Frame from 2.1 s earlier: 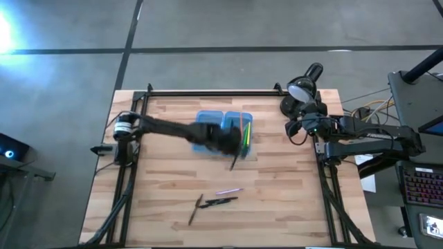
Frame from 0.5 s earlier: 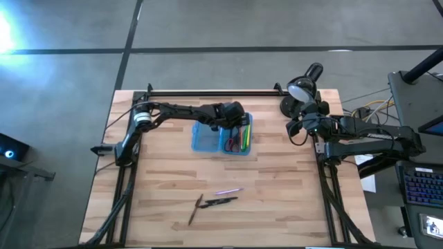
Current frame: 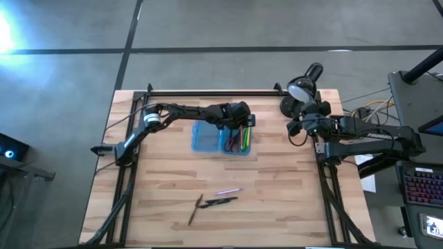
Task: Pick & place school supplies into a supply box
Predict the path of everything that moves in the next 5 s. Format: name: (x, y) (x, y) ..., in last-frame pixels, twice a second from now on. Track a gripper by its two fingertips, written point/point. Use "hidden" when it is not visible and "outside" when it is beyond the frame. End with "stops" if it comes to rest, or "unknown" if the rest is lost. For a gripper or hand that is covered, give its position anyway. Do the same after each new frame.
robot's left gripper: (242, 124)/(248, 123) (240, 122)/(242, 122) (240, 122)/(243, 122) (241, 121)/(245, 121) (242, 122)/(243, 122) (237, 124)/(237, 124) (235, 126)/(237, 125) (239, 136)/(241, 137) (226, 177)/(227, 181) (229, 183)/(231, 188) (228, 185)/(229, 190)
robot's right gripper: (292, 113)/(300, 108) (293, 113)/(301, 107) (293, 112)/(301, 107) (293, 112)/(301, 107) (293, 114)/(301, 109) (293, 113)/(302, 108) (293, 113)/(302, 108) (292, 114)/(301, 109) (290, 118)/(298, 112) (288, 121)/(295, 115) (288, 121)/(295, 115)

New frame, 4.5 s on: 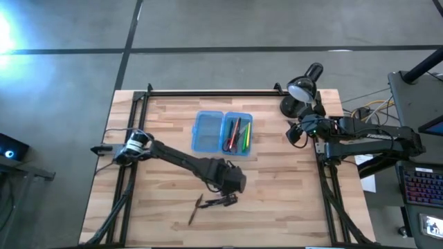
purple pen: (229, 191) (229, 192) (229, 192) hidden hidden hidden hidden hidden hidden (241, 136) hidden
robot's left gripper: (229, 183)/(231, 188) (228, 185)/(229, 190) (230, 187)/(232, 191) (232, 191)/(233, 196) (228, 193)/(230, 198) (227, 191)/(228, 194) (226, 185)/(226, 186) (241, 163)/(241, 164) (243, 128)/(244, 128) (240, 137)/(243, 137) (236, 144)/(240, 148)

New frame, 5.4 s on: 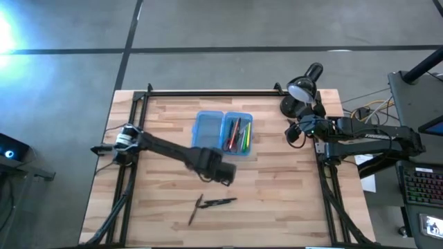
black pen: (221, 201) (221, 201) (221, 201) (221, 201) (221, 200) (225, 194) (228, 189) (231, 177) (235, 157) (238, 137) (240, 133)
black pen: (215, 204) (215, 204) (215, 204) (215, 204) (215, 205) (214, 209) (214, 213) stops
robot's left gripper: (212, 170)/(218, 173) (210, 180)/(216, 182) (193, 177)/(198, 179) (189, 178)/(193, 181) (188, 178)/(192, 182) (188, 179)/(191, 183) (188, 179)/(191, 183) (188, 178)/(191, 181) (189, 177)/(193, 180) (189, 178)/(194, 180) (195, 199)/(199, 202)
robot's right gripper: (288, 120)/(295, 114) (283, 124)/(290, 117) (269, 147)/(271, 139) (253, 182)/(251, 172) (237, 199)/(234, 190) (232, 201)/(231, 193) (234, 200)/(233, 199) (249, 168)/(249, 168) (246, 142)/(246, 142) (239, 142)/(243, 141) (247, 145)/(254, 139)

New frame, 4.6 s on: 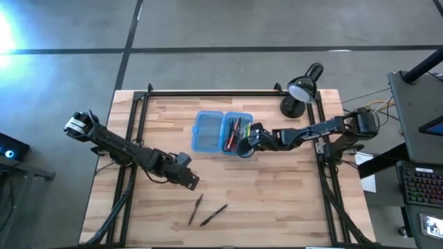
brown pen: (196, 210) (196, 209) (196, 209) (196, 208) (195, 207) (204, 198) (227, 196) (237, 201) (237, 201) (237, 201) (238, 187)
robot's left gripper: (190, 179)/(194, 181) (197, 204)/(201, 207) (199, 206)/(204, 209) (198, 199)/(203, 202) (198, 201)/(203, 203) (204, 196)/(205, 196) (234, 165)/(234, 165) (229, 158)/(229, 158) (229, 189)/(230, 194) (238, 197)/(239, 204) (234, 194)/(235, 199)
robot's right gripper: (239, 143)/(245, 141) (250, 146)/(257, 139) (253, 144)/(259, 137) (258, 139)/(264, 132) (261, 141)/(266, 133) (269, 130)/(276, 124) (283, 125)/(288, 119) (287, 122)/(293, 116) (286, 128)/(292, 122) stops

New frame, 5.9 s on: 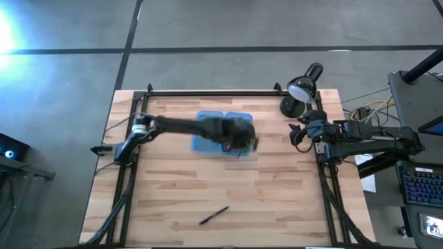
black pen: (214, 215) (214, 215) (214, 215) (214, 215) (214, 215) hidden hidden hidden hidden (216, 214) (230, 200)
brown pen: (243, 145) (241, 141) (239, 138) stops
robot's left gripper: (244, 144)/(244, 144) (239, 128)/(239, 128) (239, 132)/(243, 135) (223, 173)/(225, 179) (215, 199)/(219, 205) (217, 217)/(221, 223) (217, 217)/(220, 224) (215, 215)/(218, 221) (216, 212)/(219, 218) (218, 211)/(219, 211) (240, 196)/(240, 196)

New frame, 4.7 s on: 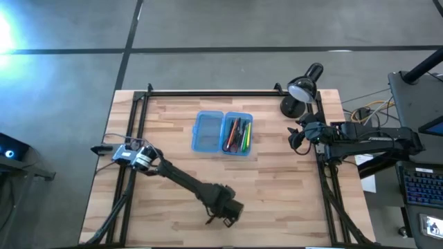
black pen: (217, 212) (238, 193) (244, 154) (245, 138) stops
robot's left gripper: (222, 208)/(222, 208) (241, 192)/(242, 192) (247, 156)/(247, 156) (243, 124)/(243, 124) (238, 130)/(239, 130) (238, 134)/(242, 133) (251, 122)/(254, 122) (257, 126)/(260, 128) (260, 147)/(262, 150) (231, 141)/(232, 144) (210, 142)/(211, 145)
robot's right gripper: (288, 128)/(294, 123) (288, 128)/(294, 122) (287, 129)/(294, 123) (287, 129)/(294, 123) (287, 128)/(294, 123) (287, 128)/(294, 123) (290, 122)/(296, 116) (300, 133)/(299, 124) (308, 149)/(303, 140) (299, 153)/(293, 144) (283, 145)/(281, 139)

